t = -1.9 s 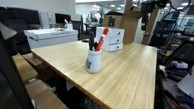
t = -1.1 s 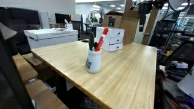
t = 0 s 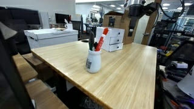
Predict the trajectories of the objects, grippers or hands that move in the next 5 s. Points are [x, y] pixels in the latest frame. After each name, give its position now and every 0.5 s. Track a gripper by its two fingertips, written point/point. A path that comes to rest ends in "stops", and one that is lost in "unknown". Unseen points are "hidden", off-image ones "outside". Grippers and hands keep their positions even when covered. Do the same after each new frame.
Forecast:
gripper: [129, 37]/[130, 37] [127, 40]/[130, 41] [122, 41]/[123, 41] [120, 40]/[120, 41] [116, 41]/[115, 41] [110, 35]/[109, 33] [102, 26]/[100, 22] [100, 26]/[98, 21] [100, 26]/[98, 21] [99, 24]/[97, 20] [101, 26]/[99, 22]

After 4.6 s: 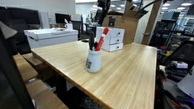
red marker: [100, 43] [100, 43] [100, 43] [100, 43] [100, 43] [100, 43] [100, 43] [100, 43] [101, 43] [101, 42] [101, 34]
gripper: [100, 25]/[97, 20] [101, 27]/[99, 23] [105, 30]/[104, 27] [107, 32]/[106, 31] [107, 34]/[107, 32] [107, 34]/[107, 33] [107, 35]/[107, 34] [105, 35]/[105, 34] [102, 36]/[102, 36] [104, 37]/[104, 37] [103, 30]/[103, 30]

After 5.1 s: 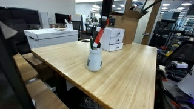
red marker: [101, 33] [104, 26] [105, 27] [109, 30] [110, 35] [111, 39] [112, 43] [112, 46] [113, 48] [112, 49] [112, 49]
gripper: [103, 29]/[103, 28] [105, 22]/[105, 22] [106, 22]/[106, 22] [109, 28]/[109, 28] [111, 32]/[110, 33] [112, 36]/[111, 37] [112, 39]/[112, 40] [113, 42]/[113, 43] [113, 45]/[113, 46] [112, 45]/[112, 46] [112, 46]/[111, 47]

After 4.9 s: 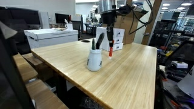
gripper: [112, 46]/[111, 47] [112, 44]/[111, 47] [111, 41]/[110, 45] [103, 29]/[102, 32] [99, 22]/[96, 20] [99, 27]/[96, 26] [103, 32]/[100, 32] [106, 36]/[104, 36] [106, 39]/[104, 41] [103, 41]/[101, 43] [100, 41]/[96, 43]

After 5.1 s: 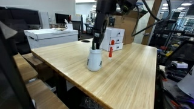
grey marker with dark green cap: [94, 54] [94, 54] [94, 54] [94, 54] [94, 54] [94, 54] [95, 54] [94, 50] [92, 42] [88, 32] [85, 22]
white ceramic jar: [95, 60] [95, 60] [95, 60] [95, 60] [95, 60] [95, 60] [96, 60] [95, 60] [93, 61] [91, 61] [89, 61]
black comb: [97, 49] [97, 49] [97, 49] [97, 49] [97, 49] [97, 49] [99, 50] [98, 50] [96, 51] [93, 51] [90, 51]
gripper: [100, 41]/[96, 43] [100, 41]/[96, 43] [100, 42]/[96, 44] [98, 45]/[94, 49] [95, 43]/[89, 45] [96, 46]/[93, 48] [97, 47]/[95, 48] [95, 44]/[94, 44] [90, 32]/[88, 32] [86, 22]/[84, 22] [85, 13]/[82, 12]

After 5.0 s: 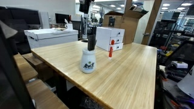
grey marker with dark green cap: [85, 22] [93, 19] [102, 16] [104, 15] [102, 16] [102, 17] [106, 17] [111, 20] [113, 23] [116, 24] [116, 25]
gripper: [85, 13]/[82, 12] [90, 9]/[87, 8] [100, 7]/[98, 7] [106, 8]/[103, 8] [103, 11]/[100, 10] [102, 12]/[100, 12] [108, 11]/[106, 11] [111, 16]/[109, 15] [113, 19]/[111, 19] [116, 20]/[115, 19] [116, 20]/[114, 20]

